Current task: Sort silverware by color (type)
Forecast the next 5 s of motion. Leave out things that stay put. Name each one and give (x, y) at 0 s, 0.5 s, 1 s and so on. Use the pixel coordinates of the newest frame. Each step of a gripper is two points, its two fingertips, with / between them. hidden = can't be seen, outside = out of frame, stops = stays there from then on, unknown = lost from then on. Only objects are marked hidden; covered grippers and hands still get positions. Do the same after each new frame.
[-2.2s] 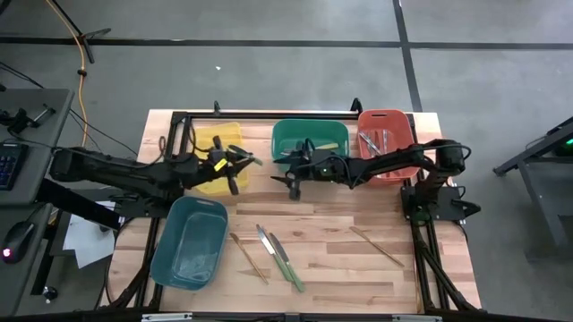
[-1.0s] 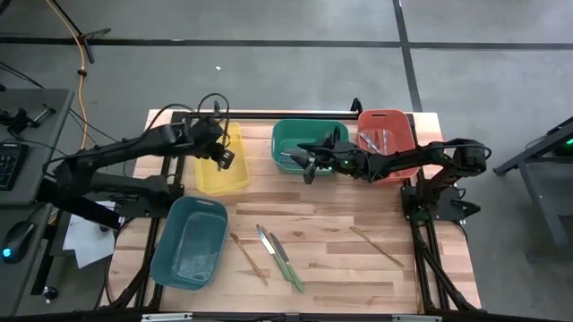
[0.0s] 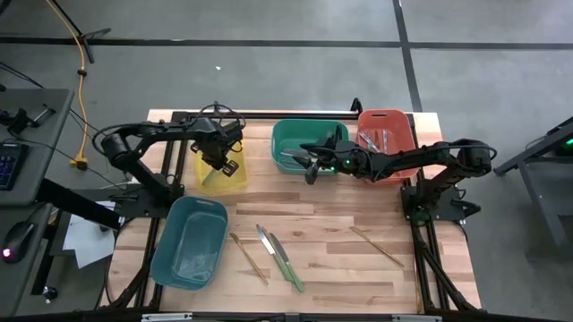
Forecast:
robot's left gripper: (215, 167)/(216, 168) (213, 169)/(216, 170) (211, 167)/(216, 171) (214, 156)/(219, 161) (212, 121)/(218, 125) (217, 111)/(223, 115) (256, 151)/(257, 158) (264, 160)/(266, 169) stops
robot's right gripper: (294, 156)/(300, 147) (294, 157)/(300, 147) (294, 157)/(300, 147) (294, 157)/(300, 148) (294, 157)/(300, 148) (294, 158)/(300, 148) (294, 157)/(300, 148) (291, 161)/(296, 150) (290, 166)/(294, 155) (296, 218)/(298, 205) (297, 266)/(301, 253)

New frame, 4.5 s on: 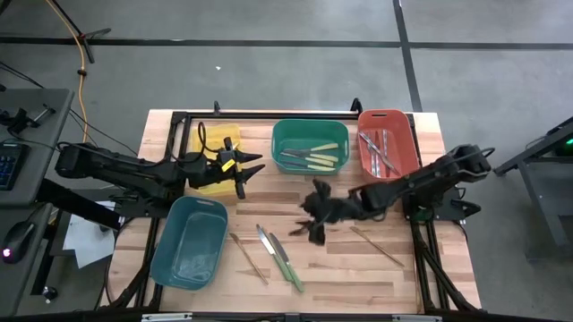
green-handled knife: (287, 262) (287, 262) (287, 262) (287, 262) (287, 262) (284, 264) (284, 261) (293, 246) (308, 228) (322, 209) (315, 194)
green-handled knife: (275, 253) (275, 253) (275, 253) (275, 253) (275, 253) (262, 262) (254, 267) stops
wooden utensil: (278, 254) (278, 254) (278, 254) (278, 254) (278, 254) (267, 263) (261, 269) stops
robot's left gripper: (263, 157)/(265, 165) (263, 159)/(265, 168) (264, 168)/(265, 176) (264, 167)/(265, 175) (264, 166)/(265, 174) (264, 166)/(265, 174) (264, 166)/(265, 174) (264, 166)/(265, 174) (265, 170)/(266, 178) stops
robot's right gripper: (296, 218)/(298, 205) (297, 266)/(301, 253) (292, 287)/(298, 274) (295, 288)/(303, 276) (296, 290)/(304, 280) (300, 284)/(304, 280) (305, 279)/(306, 277) (321, 259)/(323, 257) (331, 254)/(333, 251) (337, 229)/(339, 227) (315, 193)/(317, 192)

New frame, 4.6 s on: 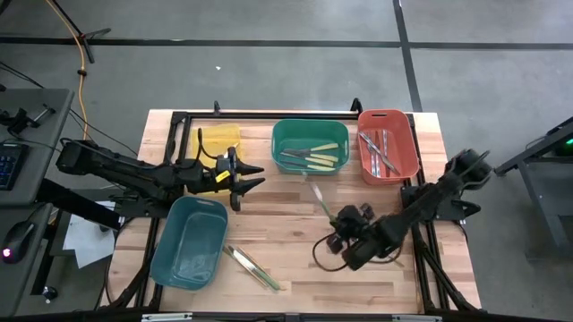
green-handled knife: (325, 206) (313, 191) (301, 175) (289, 160) (281, 169) (274, 174) (270, 170) (252, 160) (236, 153) (229, 150) (223, 144)
robot's left gripper: (264, 170)/(265, 179) (268, 170)/(269, 178) (270, 165)/(272, 173) (272, 166)/(274, 180) (278, 167)/(280, 182) (279, 172)/(279, 182) (278, 173)/(278, 175) (256, 155)/(257, 156) (241, 152)/(242, 153) (239, 156)/(239, 157) (231, 147)/(232, 148)
robot's right gripper: (333, 223)/(335, 221) (312, 186)/(314, 184) (300, 174)/(302, 172) (294, 176)/(295, 173) (282, 183)/(282, 180) (281, 187)/(282, 184) (282, 189)/(283, 182) (289, 180)/(292, 173) (319, 165)/(324, 159) (339, 167)/(341, 162) (340, 165)/(343, 159)

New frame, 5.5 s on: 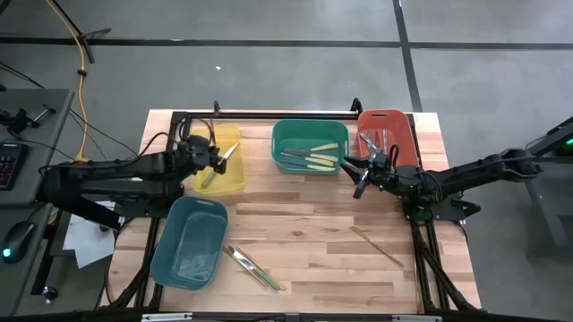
green-handled knife: (214, 143) (207, 157) (214, 162) stops
robot's left gripper: (216, 147)/(217, 148) (206, 155)/(207, 156) (212, 162)/(213, 163) (208, 164)/(210, 166) (211, 162)/(214, 164) (221, 135)/(223, 137) (262, 158)/(262, 159) (261, 179)/(261, 180) stops
robot's right gripper: (341, 163)/(344, 158) (341, 163)/(343, 158) (341, 163)/(343, 158) (341, 163)/(343, 158) (341, 163)/(343, 158) (341, 163)/(343, 158) (340, 164)/(343, 159) (337, 177)/(338, 171) (337, 180)/(337, 173) (337, 178)/(338, 172) (337, 175)/(337, 175)

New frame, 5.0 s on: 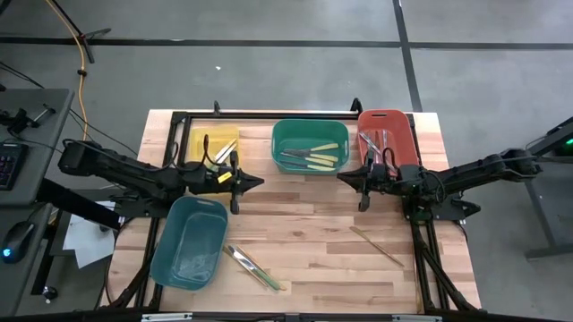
robot's left gripper: (265, 181)/(265, 181) (265, 181)/(265, 181) (265, 181)/(265, 181) (265, 181)/(265, 181) (265, 181)/(265, 181) (265, 181)/(265, 181) (264, 180)/(264, 180) (272, 203)/(272, 203) (268, 256)/(268, 256) (252, 272)/(252, 272) (252, 271)/(252, 271)

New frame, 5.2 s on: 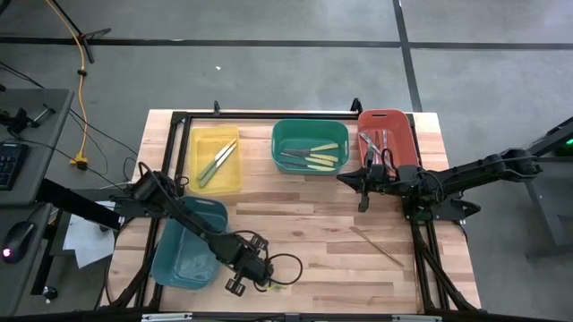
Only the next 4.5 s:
green-handled knife: (254, 267) (254, 267) (255, 267) (256, 267) (258, 264) (262, 256) (266, 246) stops
wooden utensil: (261, 269) (261, 269) (261, 268) (261, 267) (263, 265) (266, 255) (270, 243) (271, 239) stops
robot's left gripper: (254, 270)/(254, 270) (254, 270)/(254, 270) (256, 268)/(256, 268) (264, 268)/(264, 268) (262, 270)/(262, 270) (273, 257)/(273, 257) (281, 239)/(281, 239) (285, 236)/(285, 237) (285, 223)/(286, 234) (283, 228)/(285, 237)

